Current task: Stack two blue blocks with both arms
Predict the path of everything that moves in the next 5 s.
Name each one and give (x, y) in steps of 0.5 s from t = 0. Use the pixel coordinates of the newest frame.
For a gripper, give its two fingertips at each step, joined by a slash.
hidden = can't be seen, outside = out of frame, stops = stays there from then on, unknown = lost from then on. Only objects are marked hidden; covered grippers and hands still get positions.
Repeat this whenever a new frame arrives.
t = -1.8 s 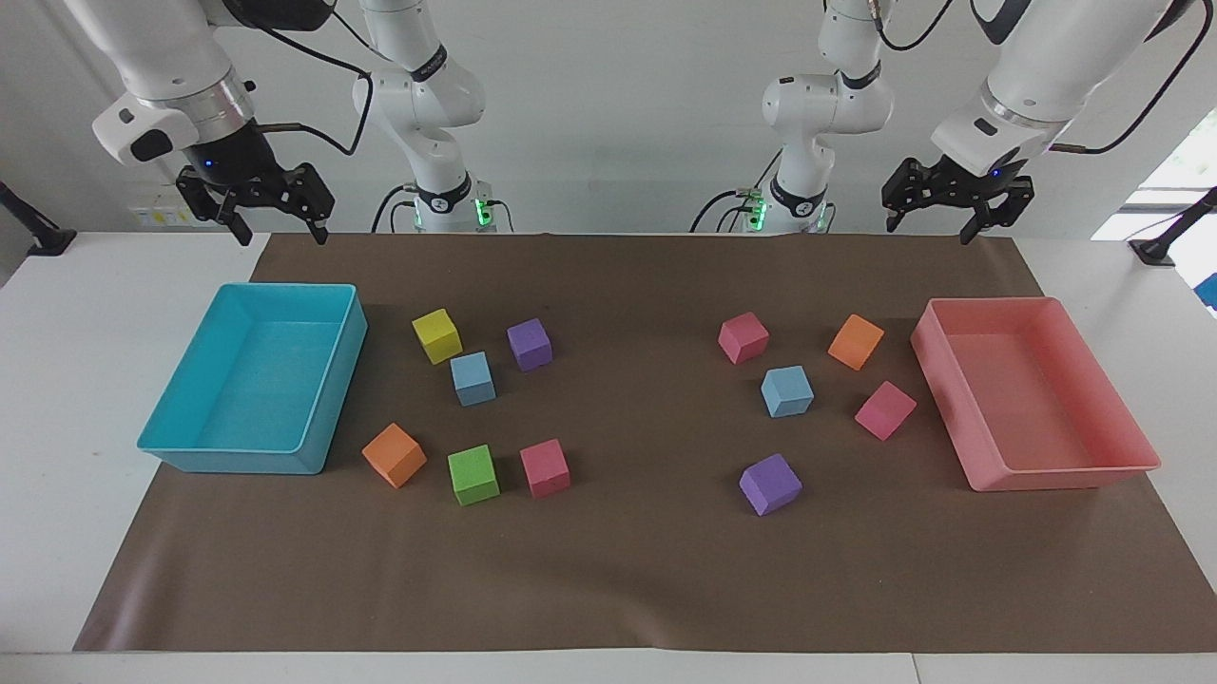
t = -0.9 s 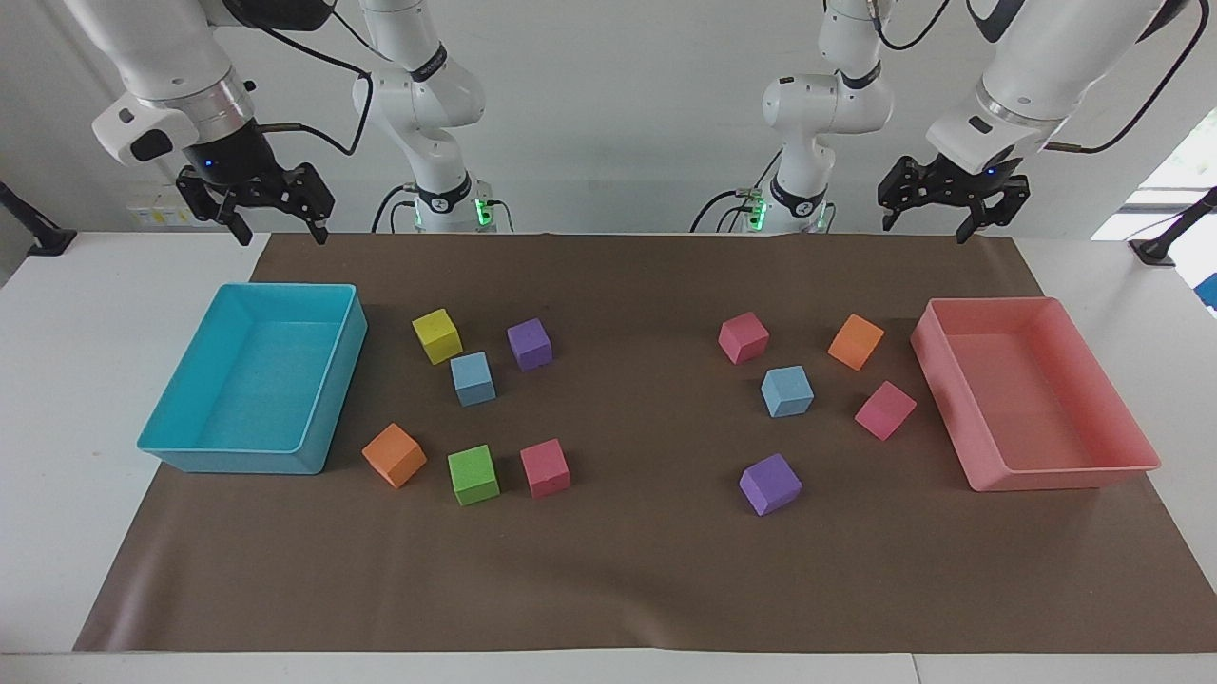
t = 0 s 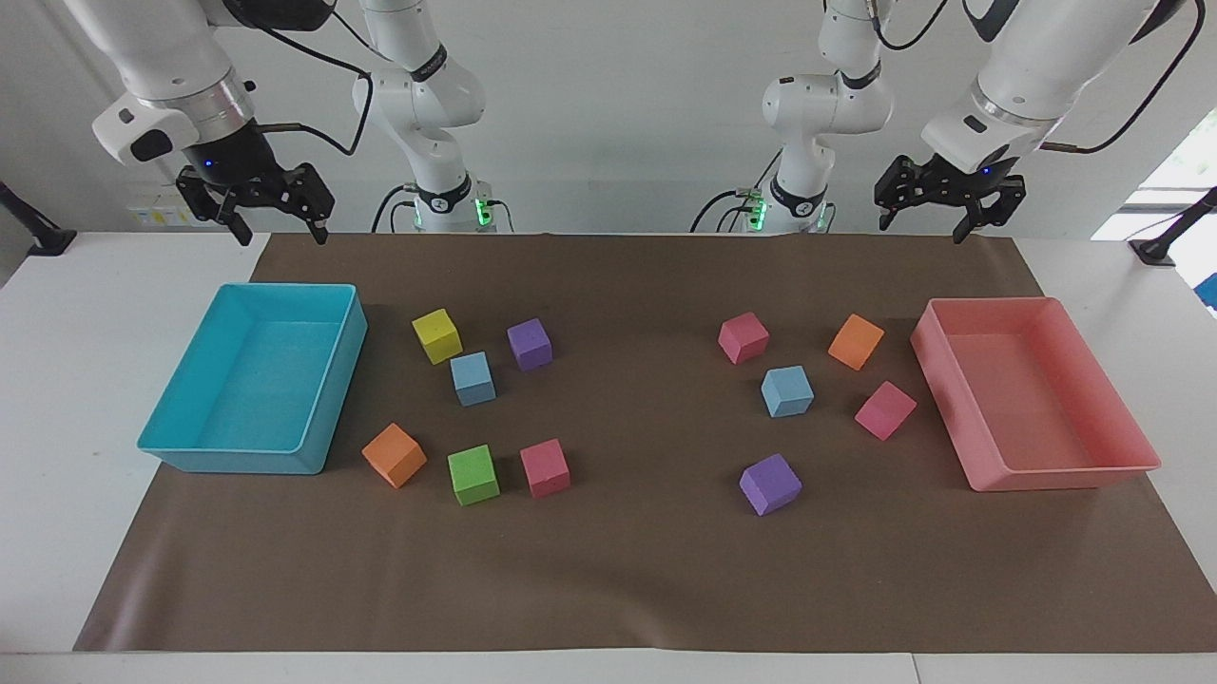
robot's right gripper: (248, 239)/(319, 239) (248, 239)/(319, 239) (248, 239)/(319, 239) (247, 239)/(318, 239) (247, 239)/(318, 239) (250, 239)/(321, 238) (316, 280)/(383, 279) (397, 349)/(457, 344) (418, 378)/(473, 369) (442, 393)/(493, 376) (447, 401)/(494, 378)

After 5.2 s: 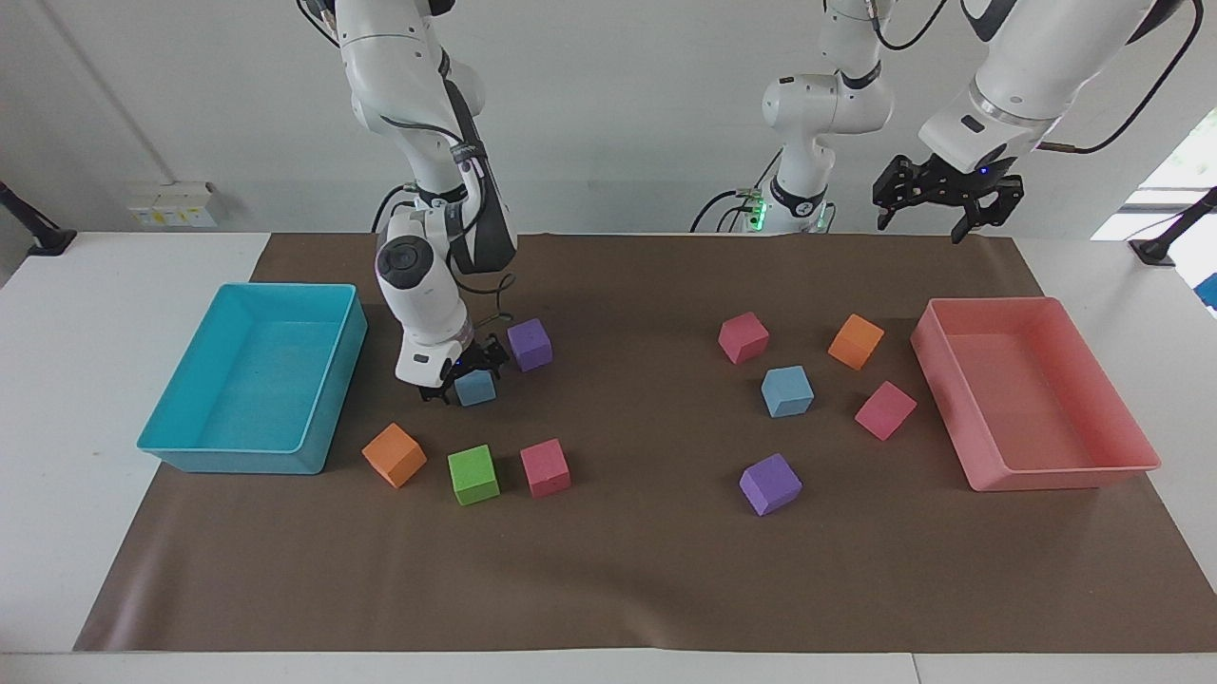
blue block: (472, 378) (470, 378) (463, 376) (464, 375) (519, 366) (592, 365) (629, 366) (638, 375) stops
robot's right gripper: (447, 401)/(494, 378) (457, 400)/(488, 387) (451, 398)/(481, 385) (446, 392)/(480, 383) (504, 381)/(538, 374) (578, 381)/(611, 377) (616, 382)/(647, 378) (623, 391)/(654, 390) stops

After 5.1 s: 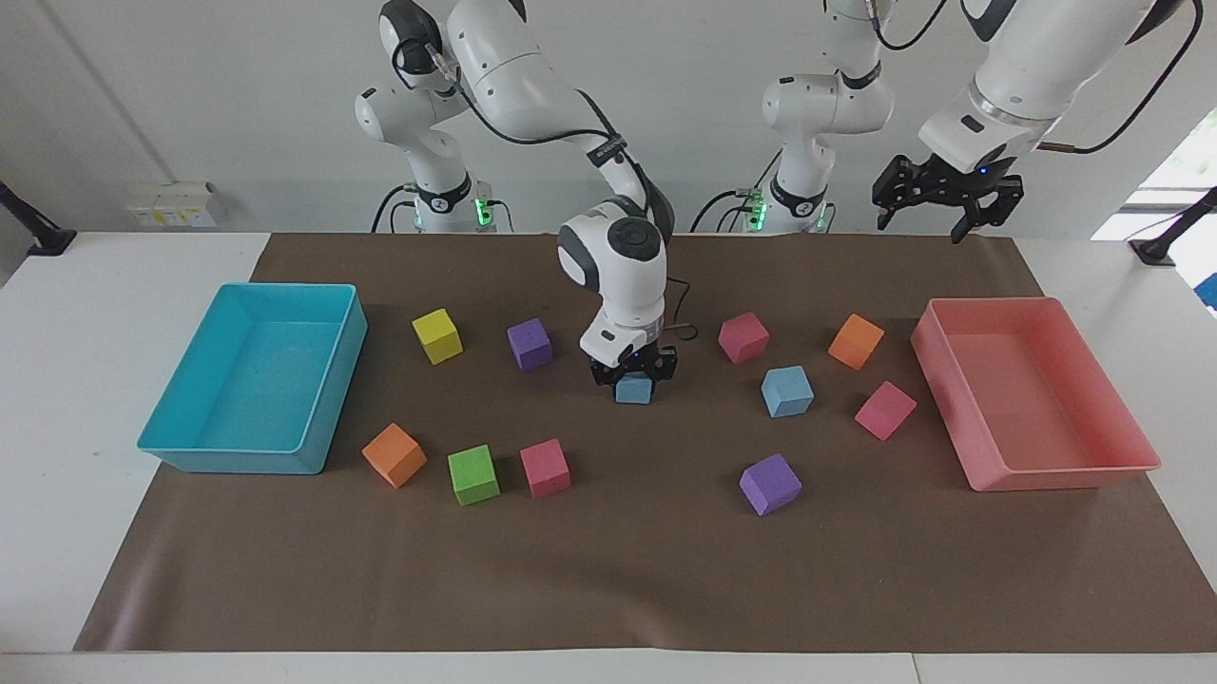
robot's left gripper: (887, 224)/(957, 235) (888, 224)/(957, 235) (894, 233)/(965, 244) (893, 242)/(965, 254) (884, 284)/(954, 295) (860, 331)/(924, 339) (826, 361)/(884, 364) (791, 383)/(845, 382) (770, 396)/(821, 395) stops
robot's right gripper: (616, 395)/(649, 393) (605, 394)/(654, 389) (597, 384)/(649, 380) (562, 363)/(618, 357) (541, 363)/(584, 356) (552, 369)/(553, 368) (561, 374)/(562, 374) (576, 386)/(576, 386) (589, 382)/(589, 381) (598, 379)/(598, 378) (596, 374)/(596, 374)

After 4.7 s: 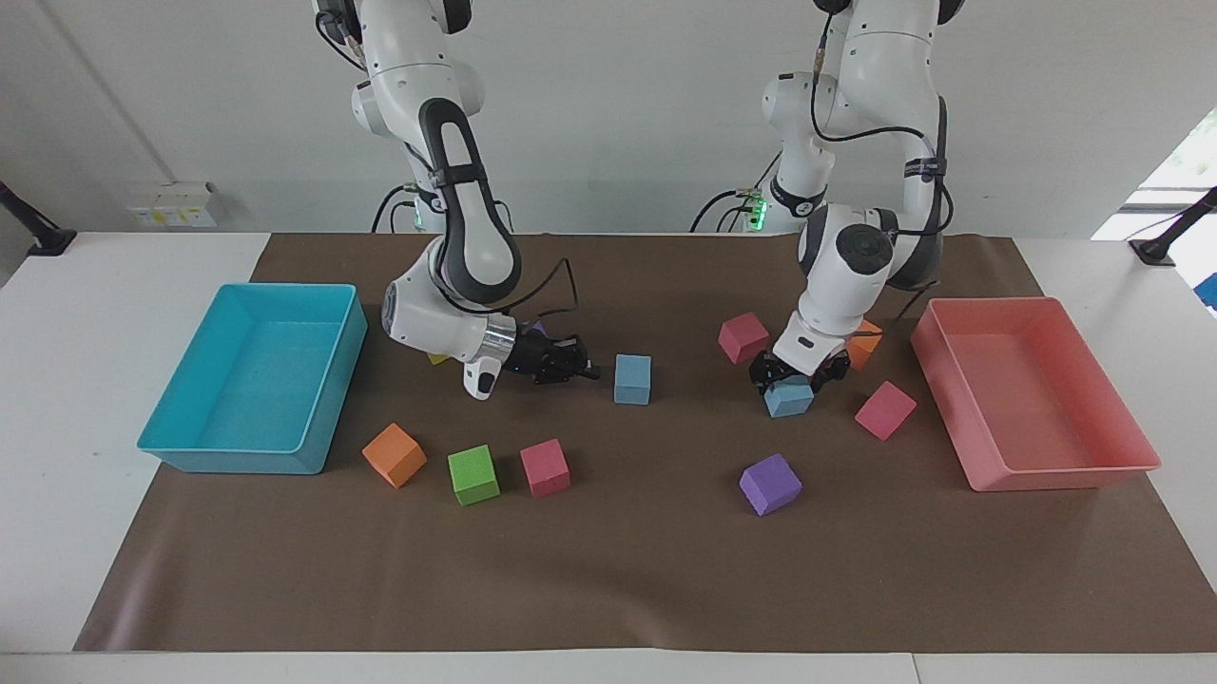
blue block: (787, 391) (787, 391) (791, 389) (793, 380) (761, 357) (685, 353) (662, 357) (645, 360) stops
robot's left gripper: (766, 394)/(815, 391) (767, 397)/(816, 394) (772, 402)/(807, 400) (775, 390)/(807, 388) (742, 362)/(777, 362) (666, 360)/(701, 365) (647, 366)/(682, 370) (625, 368)/(658, 371) stops

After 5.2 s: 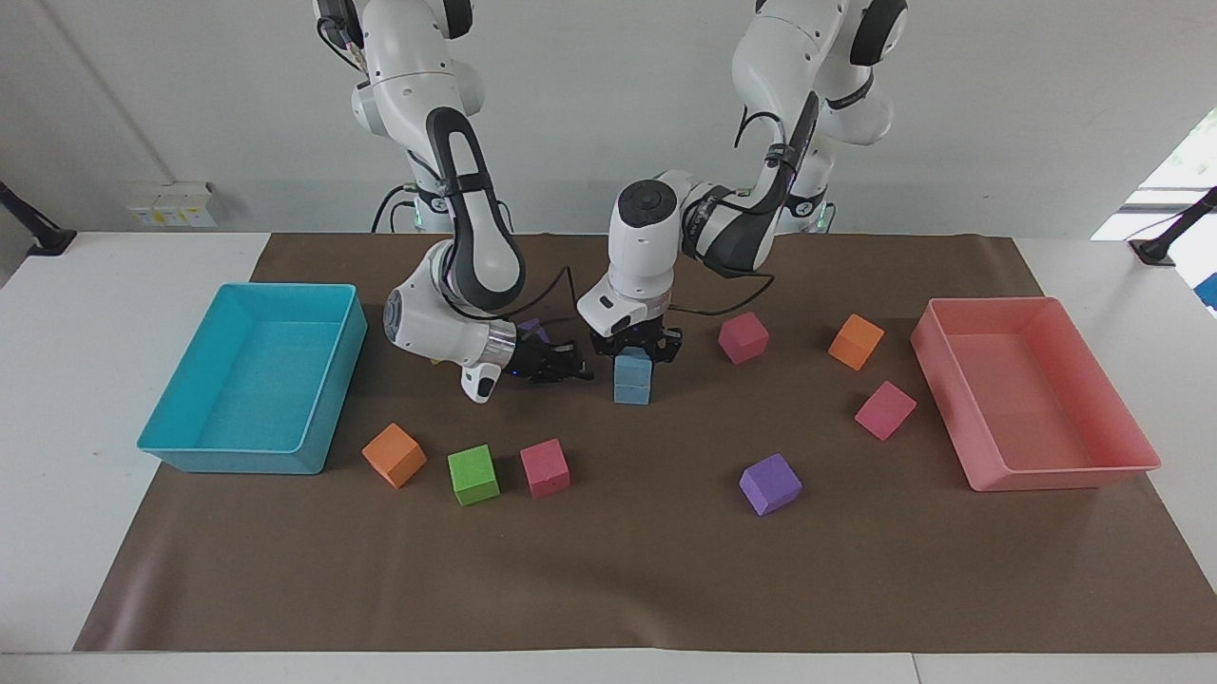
robot's left gripper: (618, 369)/(649, 372) (609, 364)/(660, 370) (609, 364)/(661, 370) (613, 344)/(668, 348) (666, 320)/(722, 323) (771, 289)/(830, 297) (864, 242)/(932, 252) (906, 239)/(977, 248) (910, 235)/(981, 243) (905, 229)/(975, 237) (904, 228)/(973, 236)
robot's right gripper: (591, 376)/(591, 376) (591, 376)/(591, 376) (590, 377)/(591, 377) (576, 381)/(576, 381) (519, 374)/(519, 374) (445, 372)/(478, 362) (367, 351)/(425, 340) (296, 314)/(355, 311) (265, 268)/(327, 269) (220, 214)/(291, 216) (233, 219)/(304, 221)

